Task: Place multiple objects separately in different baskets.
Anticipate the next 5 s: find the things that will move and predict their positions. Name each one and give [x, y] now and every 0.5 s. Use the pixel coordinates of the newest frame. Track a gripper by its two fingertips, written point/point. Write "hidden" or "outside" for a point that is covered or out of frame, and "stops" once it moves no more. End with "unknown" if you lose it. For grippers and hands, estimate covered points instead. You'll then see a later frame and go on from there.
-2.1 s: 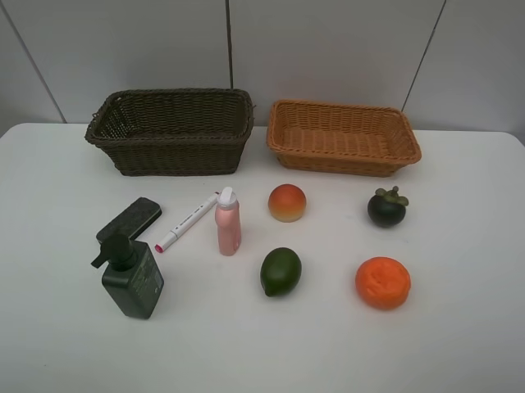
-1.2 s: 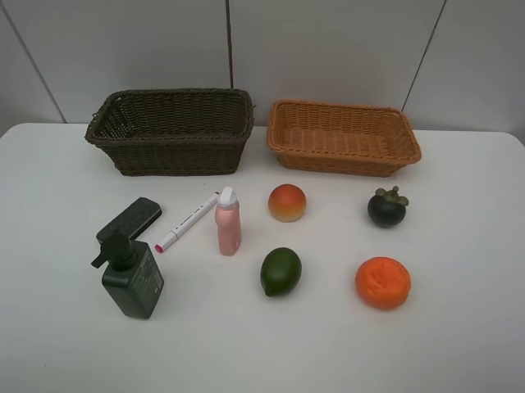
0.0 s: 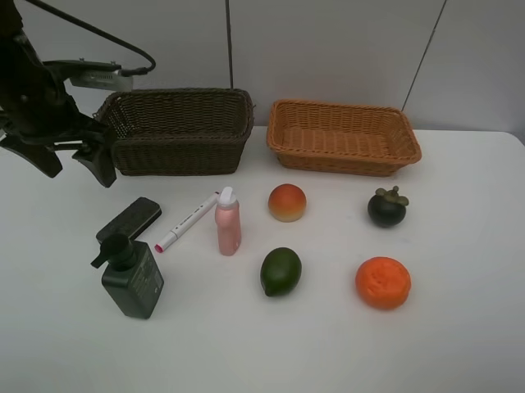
black and blue board eraser: [129, 221] [129, 221] [128, 222] [124, 223] [125, 177] [131, 94] [148, 94] [168, 114] [188, 134] [193, 138] [193, 138]
left gripper: [54, 176]/[108, 186] [95, 204]/[140, 214] [111, 207]/[153, 223] [117, 212]/[148, 224] [120, 166]/[149, 174] [120, 80]/[155, 85] [127, 73]/[168, 74] [135, 85]/[183, 83] [143, 98]/[197, 91] [88, 177]/[153, 174] [17, 282]/[93, 288]

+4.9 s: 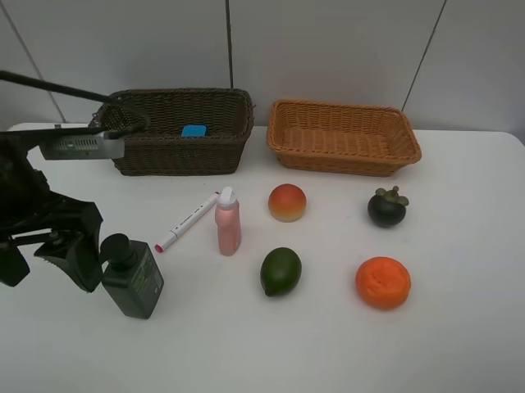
dark green pump bottle: [131, 278] [131, 278] [131, 278] [131, 278] [131, 278] [131, 278] [131, 281] [149, 232] [173, 165] [197, 98] [193, 109]
left gripper: [13, 285]/[89, 291] [40, 266]/[113, 271] [65, 255]/[134, 263] [88, 250]/[152, 264] [88, 249]/[153, 263] [95, 265]/[158, 278] [109, 273]/[153, 286] [133, 226]/[167, 235] [159, 162]/[189, 168] [184, 98]/[211, 100] [188, 90]/[226, 88]

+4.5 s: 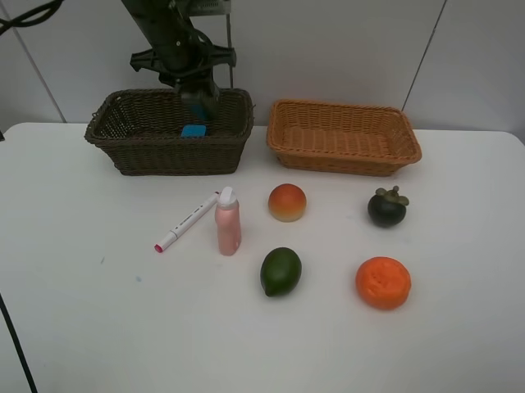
dark green pump bottle: [198, 95] [193, 110] [188, 125] [186, 131] stops
pink bottle with white cap: [228, 222] [228, 222] [228, 222] [228, 222] [228, 222] [228, 222] [230, 223] [240, 125] [164, 82] [126, 91] [137, 107]
left gripper: [185, 95]/[212, 97] [188, 90]/[227, 88] [192, 85]/[242, 78] [195, 126]/[249, 130] [198, 198]/[250, 223] [202, 220]/[253, 244] [217, 230]/[238, 240] [227, 131]/[250, 138] [152, 89]/[175, 91] [113, 96]/[136, 98] [127, 91]/[161, 93]

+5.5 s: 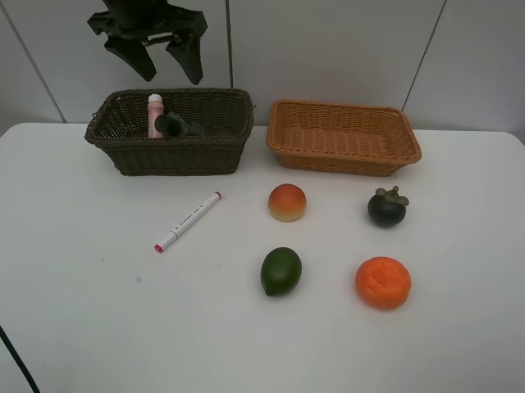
white marker with pink ends: [188, 222] [188, 222] [188, 222] [192, 224] [196, 225] [201, 197] [197, 113] [206, 96] [227, 117] stops
left gripper: [149, 80]/[196, 84] [154, 181]/[196, 202] [162, 211]/[198, 236] [170, 222]/[195, 240] [178, 231]/[192, 242] [184, 208]/[194, 216] [185, 128]/[196, 133] [199, 90]/[210, 92] [168, 85]/[210, 89] [46, 104]/[113, 100] outside

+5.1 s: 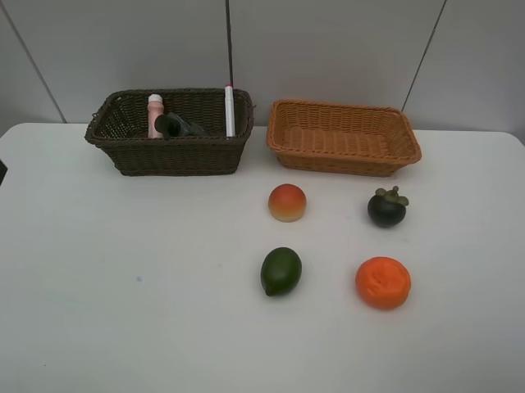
orange tangerine: [383, 282] [383, 282] [383, 282] [383, 282] [383, 282] [383, 282] [383, 282] [383, 282] [383, 282] [384, 284] [385, 257]
right gripper: outside outside outside outside outside outside outside [363, 281]/[422, 268] [352, 283]/[409, 270] [352, 299]/[408, 283] [356, 273]/[407, 256]

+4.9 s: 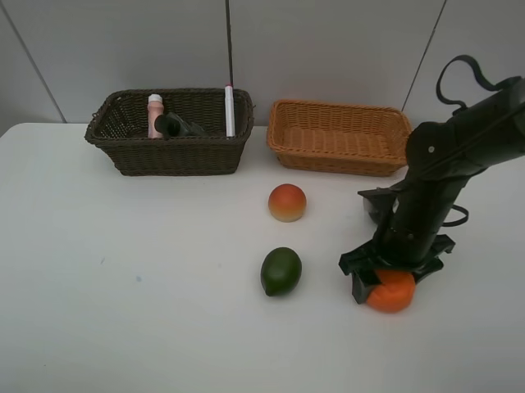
orange tangerine: [388, 287] [375, 165] [385, 128] [387, 134] [388, 136] [388, 136] [388, 136] [388, 136] hidden [386, 135] [386, 134]
dark mangosteen: [387, 208] [387, 208] [387, 208] [387, 208] [387, 208] [387, 208] [389, 208] [392, 208] [396, 153] [371, 106] [327, 124]
right gripper: [359, 303]/[410, 285] [345, 178]/[398, 164] [362, 126]/[404, 125] [365, 113]/[414, 117] [375, 137]/[429, 141] [370, 184]/[422, 185] [369, 206]/[416, 205] [370, 215]/[410, 212] [371, 163]/[412, 160] [351, 112]/[389, 111] [351, 113]/[398, 117]

